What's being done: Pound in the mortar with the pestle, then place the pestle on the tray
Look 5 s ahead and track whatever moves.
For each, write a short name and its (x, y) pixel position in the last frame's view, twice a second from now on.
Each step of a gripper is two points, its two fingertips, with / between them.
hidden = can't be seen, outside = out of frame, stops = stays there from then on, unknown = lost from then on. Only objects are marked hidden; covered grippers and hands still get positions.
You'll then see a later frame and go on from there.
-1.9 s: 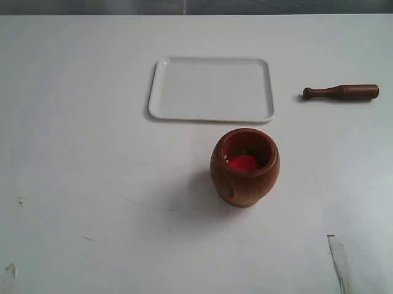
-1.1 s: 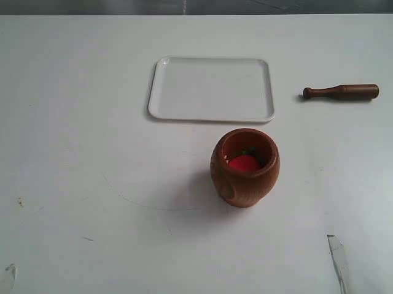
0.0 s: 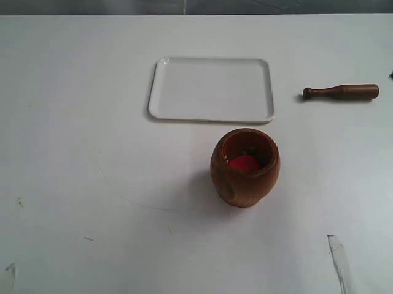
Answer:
brown wooden pestle: (342, 92) (342, 92) (342, 92) (342, 92) (342, 90) (320, 45) hidden hidden hidden (255, 91) (257, 103)
robot's right gripper: outside (332, 99)/(337, 70) (336, 84)/(344, 63) (315, 88)/(318, 67) (316, 104)/(316, 84) (311, 3)/outside outside outside outside (262, 71)/(275, 63) (269, 81)/(282, 73)

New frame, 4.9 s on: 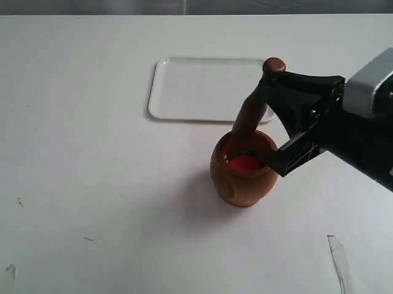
brown wooden pestle: (255, 100) (262, 111) (260, 119) (258, 123) (258, 114) (261, 97) (269, 91) (278, 86) (255, 118) (248, 77) (241, 37)
robot's right gripper: (261, 85)/(273, 77) (266, 93)/(279, 84) (247, 106)/(258, 98) (257, 120)/(268, 112) (264, 66)/(277, 58) (253, 93)/(265, 84) (246, 91)/(257, 84) (284, 60)/(297, 52) (246, 115)/(256, 109) (281, 6)/outside outside

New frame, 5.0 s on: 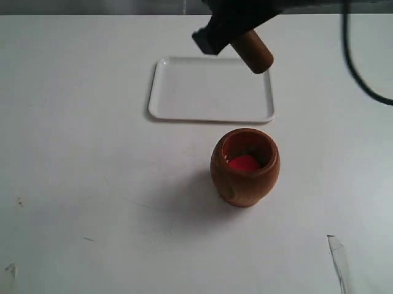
brown wooden pestle: (241, 37) (219, 72) (207, 66) (207, 63) stops
robot's right gripper: outside (204, 73)/(204, 73) (200, 15)/(200, 15) (204, 10)/(204, 10) (198, 9)/(198, 9) (263, 73)/(263, 73) (277, 169)/(277, 169) (290, 182)/(290, 182) (296, 178)/(296, 178) outside outside

